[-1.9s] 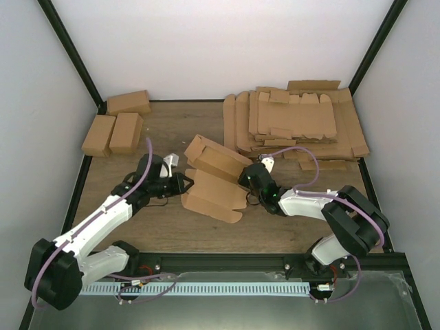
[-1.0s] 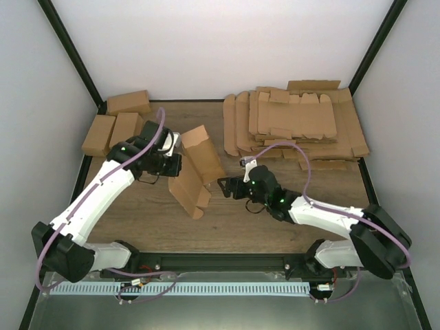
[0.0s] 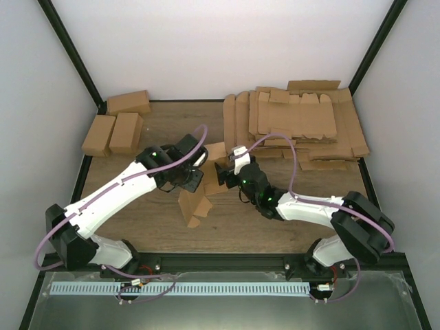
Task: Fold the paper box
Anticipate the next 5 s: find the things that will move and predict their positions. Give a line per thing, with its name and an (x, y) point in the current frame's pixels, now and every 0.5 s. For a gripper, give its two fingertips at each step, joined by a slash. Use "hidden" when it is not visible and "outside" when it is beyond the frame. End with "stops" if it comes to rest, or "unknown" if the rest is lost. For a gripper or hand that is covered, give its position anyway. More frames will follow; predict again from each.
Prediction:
brown cardboard box with hinged lid: (206, 181) (207, 180) (208, 180) (210, 179) stops
robot's left gripper: (192, 178)/(192, 179) (195, 179)/(195, 180) (195, 179)/(196, 179) (195, 178)/(198, 180) (189, 166)/(204, 173) (184, 162)/(193, 161) (199, 162)/(206, 161) (200, 161)/(206, 160) (202, 161)/(208, 160) (200, 161)/(204, 160) (191, 163)/(201, 163)
robot's right gripper: (215, 164)/(239, 155) (218, 153)/(237, 146) (219, 146)/(230, 142) (217, 143)/(227, 140) (236, 141)/(247, 141) (234, 154)/(243, 154) (231, 160)/(238, 160) (231, 155)/(239, 155) (226, 156)/(232, 156) (233, 152)/(241, 150) (217, 142)/(228, 129)

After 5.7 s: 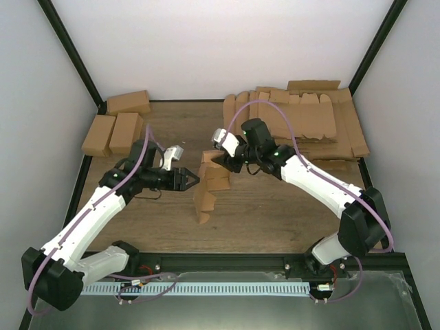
brown cardboard box with hinged lid: (212, 182) (212, 182) (212, 182) (212, 182) (214, 182) (214, 183) (211, 191) (210, 201) (209, 204) stops
robot's left gripper: (187, 180)/(199, 180) (185, 182)/(196, 182) (185, 172)/(192, 169) (194, 160)/(200, 156) (202, 157)/(207, 153) (207, 155)/(212, 152) (168, 129)/(183, 127) (158, 170)/(175, 167) (169, 182)/(183, 178) stops
robot's right gripper: (212, 160)/(217, 149) (214, 170)/(218, 156) (215, 160)/(218, 147) (216, 166)/(217, 152) (215, 163)/(216, 152) (215, 156)/(215, 155) (216, 157)/(217, 156) (229, 196)/(230, 195) (229, 199)/(236, 195) (230, 200)/(240, 192) (229, 203)/(241, 195)

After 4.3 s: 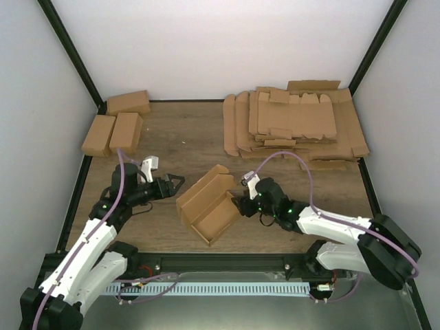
brown cardboard box with hinged lid: (209, 204) (209, 204) (209, 203) (209, 199) (210, 196) (211, 195) (212, 195) (215, 190) (216, 184) (216, 184) (216, 188)
robot's left gripper: (170, 182)/(184, 179) (170, 181)/(185, 179) (170, 180)/(185, 179) (170, 178)/(185, 177) (170, 188)/(185, 186) (183, 206)/(196, 203) (186, 200)/(187, 200) (188, 184)/(189, 184) (192, 173)/(192, 173) (193, 176)/(193, 176) (194, 183)/(195, 183)
robot's right gripper: (232, 199)/(244, 192) (222, 197)/(233, 189) (232, 204)/(241, 197) (235, 200)/(239, 197) (225, 195)/(241, 188) (230, 176)/(243, 170) (231, 173)/(233, 172) (236, 172)/(236, 172) (239, 174)/(241, 174) (238, 176)/(239, 176) (239, 180)/(240, 180)

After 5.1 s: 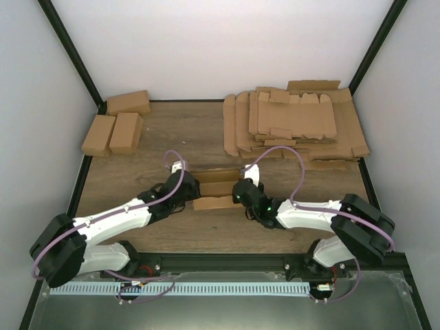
brown cardboard box with hinged lid: (217, 189) (216, 192) (213, 198) (213, 201) (214, 202) (216, 203) (217, 204) (217, 205) (212, 208) (210, 206) (210, 205)
robot's left gripper: (194, 183)/(199, 182) (177, 180)/(202, 177) (200, 169)/(215, 178) (208, 176)/(216, 183) (215, 184)/(215, 184) (216, 185)/(217, 185) (220, 187)/(220, 187) (222, 189)/(222, 189) (226, 207)/(226, 207) (221, 206)/(233, 215) (193, 202)/(208, 203)
robot's right gripper: (240, 180)/(240, 180) (238, 180)/(238, 180) (232, 183)/(232, 183) (230, 183)/(230, 183) (227, 185)/(232, 182) (227, 189)/(244, 182) (241, 202)/(254, 200) (241, 210)/(241, 210) (236, 204)/(236, 204) (247, 199)/(254, 198) (237, 185)/(252, 180)

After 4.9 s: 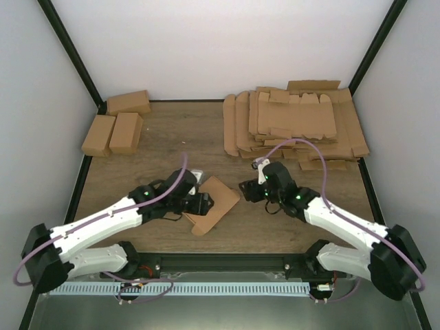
brown cardboard box with hinged lid: (210, 205) (211, 205) (211, 205) (216, 204) (220, 202) (222, 201) (223, 201) (220, 205) (225, 189) (229, 182) (229, 182)
robot's left gripper: (199, 201)/(213, 203) (182, 223)/(193, 219) (190, 220)/(194, 217) (193, 210)/(199, 208) (198, 188)/(211, 186) (186, 191)/(202, 188) (183, 204)/(199, 201) (183, 204)/(198, 200) (183, 199)/(199, 196) (199, 198)/(210, 194) (195, 175)/(205, 172)
robot's right gripper: (240, 185)/(254, 181) (223, 186)/(231, 181) (223, 189)/(227, 186) (236, 203)/(241, 201) (235, 214)/(250, 209) (233, 183)/(248, 179) (226, 186)/(233, 184) (227, 190)/(231, 189) (235, 183)/(238, 182) (237, 183)/(240, 183) (243, 163)/(253, 161)

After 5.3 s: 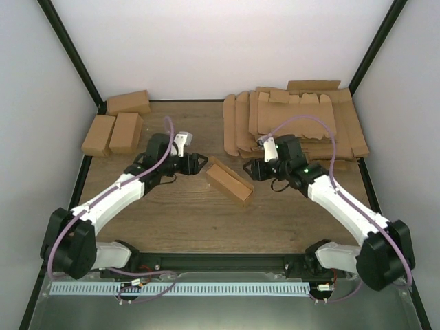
brown cardboard box with hinged lid: (229, 182) (229, 183) (231, 183) (235, 182) (237, 181) (238, 181) (238, 181) (238, 182) (238, 183) (241, 186) (242, 187)
robot's left gripper: (195, 157)/(207, 159) (197, 150)/(212, 157) (209, 159)/(217, 164) (215, 163)/(215, 163) (215, 165)/(215, 165) (214, 168)/(214, 168) (214, 168)/(214, 168) (213, 172)/(214, 172) (214, 174)/(214, 174) (217, 177)/(217, 177) (218, 178)/(218, 178)
robot's right gripper: (244, 167)/(255, 164) (248, 189)/(265, 190) (249, 194)/(262, 195) (247, 193)/(258, 195) (250, 191)/(261, 192) (251, 190)/(262, 192) (252, 189)/(262, 190) (252, 188)/(261, 189) (253, 187)/(262, 189) (257, 185)/(269, 187) (257, 184)/(271, 184)

